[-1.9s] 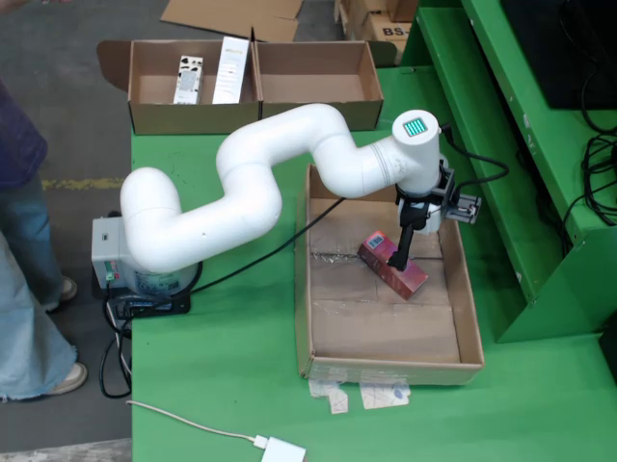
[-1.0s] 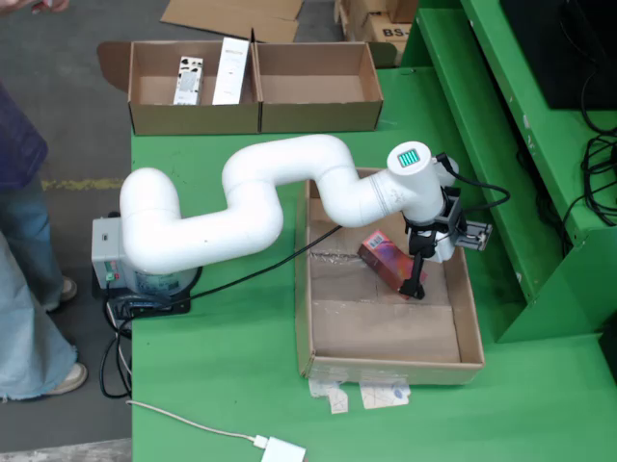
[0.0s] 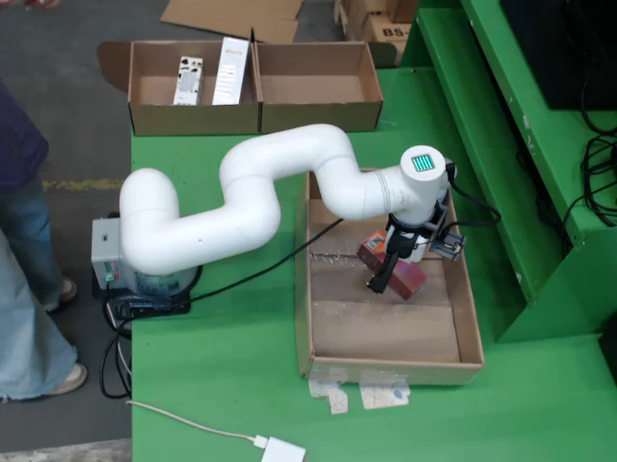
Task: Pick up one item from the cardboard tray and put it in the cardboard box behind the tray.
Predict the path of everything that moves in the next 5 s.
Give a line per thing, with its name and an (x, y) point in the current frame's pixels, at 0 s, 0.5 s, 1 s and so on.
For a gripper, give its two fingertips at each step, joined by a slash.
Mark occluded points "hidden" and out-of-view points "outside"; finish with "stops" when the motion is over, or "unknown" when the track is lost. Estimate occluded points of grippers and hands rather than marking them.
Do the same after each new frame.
gripper: (375, 289)/(407, 244) (373, 288)/(406, 244) (374, 290)/(407, 245) (374, 289)/(406, 246) (377, 286)/(404, 249) (383, 279)/(399, 256) stops

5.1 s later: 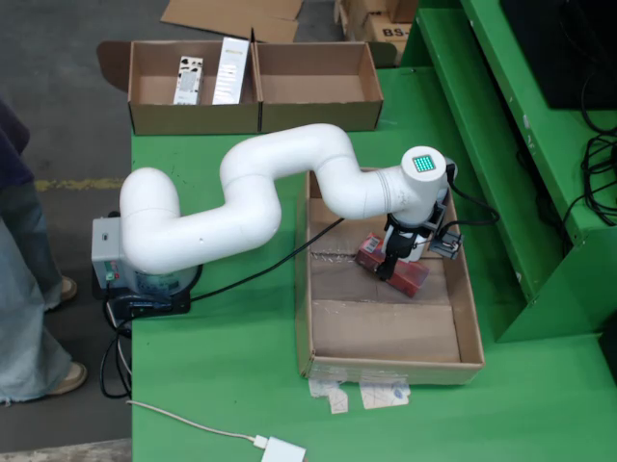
red and pink carton: (392, 265) (392, 256) (400, 245) (410, 239) (418, 226) (426, 217) (429, 205) (427, 195) (412, 182) (388, 170) (358, 154)
gripper: (383, 277)/(397, 257) (384, 268)/(397, 247) (390, 257)/(403, 237) (397, 252)/(410, 231) (405, 240)/(415, 218) (411, 229)/(420, 208) (413, 218)/(422, 197) (411, 208)/(418, 187) (394, 196)/(402, 175) (377, 186)/(384, 164) (353, 168)/(357, 146)

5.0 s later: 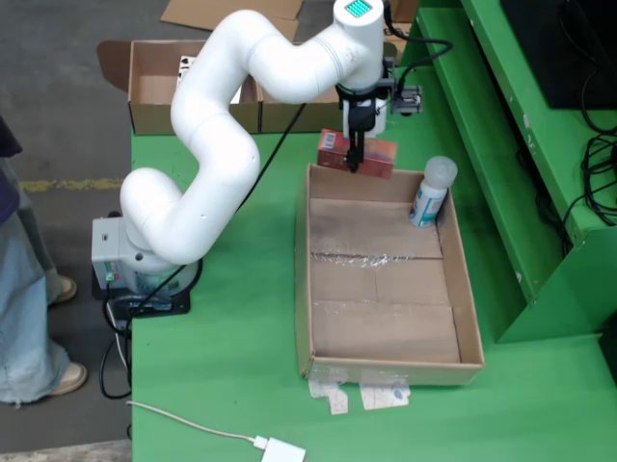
red and pink carton: (358, 154) (335, 126) (312, 98) (298, 102) (287, 119) (283, 119) (287, 94) (290, 64) (289, 54) (300, 48) (312, 49)
gripper: (353, 168)/(357, 146) (334, 140)/(334, 119) (316, 112)/(311, 91) (302, 116)/(297, 95) (291, 131)/(286, 111) (289, 130)/(283, 110) (294, 105)/(287, 86) (298, 78)/(289, 59) (298, 67)/(288, 48) (308, 60)/(297, 42) (320, 61)/(309, 44)

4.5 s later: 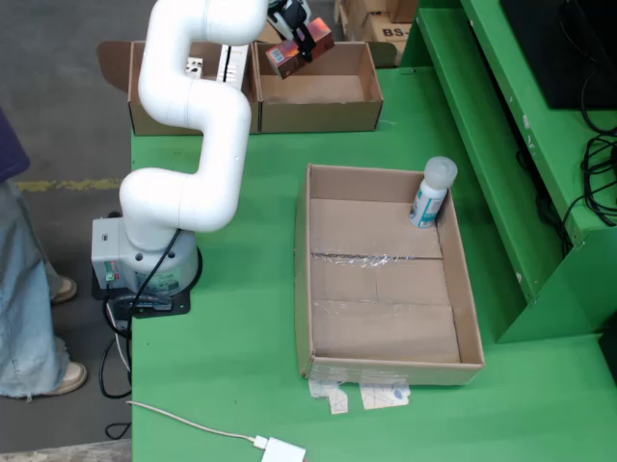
red and pink carton: (300, 48) (312, 49) (325, 50) (330, 54) (330, 60) (330, 65) (329, 79) (329, 89) stops
gripper: (308, 60)/(297, 42) (320, 61)/(309, 44) (332, 62)/(320, 45) (336, 66)/(325, 49) (336, 72)/(325, 55) (335, 78)/(325, 61) (337, 78)/(324, 59) (339, 79)/(324, 57) (340, 82)/(322, 55) stops

